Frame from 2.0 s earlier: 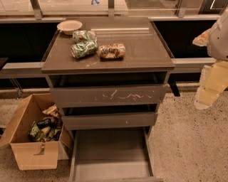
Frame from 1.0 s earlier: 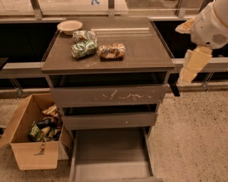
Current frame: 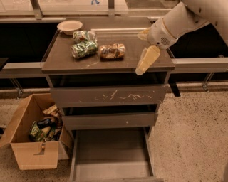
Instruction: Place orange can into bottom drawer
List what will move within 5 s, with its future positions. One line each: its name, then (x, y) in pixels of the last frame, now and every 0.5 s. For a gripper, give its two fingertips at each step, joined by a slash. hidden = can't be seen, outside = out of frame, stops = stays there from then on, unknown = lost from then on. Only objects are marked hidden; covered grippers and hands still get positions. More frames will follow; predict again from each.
orange can: (112, 51) (112, 51) (112, 51) (112, 51) (112, 51) (112, 51) (112, 51) (116, 49) (120, 47) (121, 55) (122, 63)
robot gripper: (139, 73)/(138, 36) (137, 72)/(136, 35) (133, 68)/(133, 32) (127, 62)/(130, 28) (120, 60)/(126, 29) (116, 60)/(121, 34) (112, 58)/(114, 44) (117, 56)/(119, 42) (122, 54)/(124, 40) (123, 62)/(124, 48) (124, 69)/(125, 56)

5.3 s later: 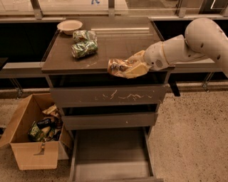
orange can: (123, 68) (128, 88) (133, 107) (135, 124) (133, 136) (134, 148) (132, 157) (132, 157) (130, 158) (128, 159) (128, 156)
robot gripper: (125, 75)/(126, 61) (130, 94)/(131, 81) (135, 114)/(136, 101) (137, 130)/(138, 118) (134, 142)/(135, 129) (134, 153)/(135, 142) (133, 162)/(134, 151) (133, 162)/(134, 151) (131, 163)/(132, 152) (130, 163)/(130, 152) (129, 160)/(130, 149)

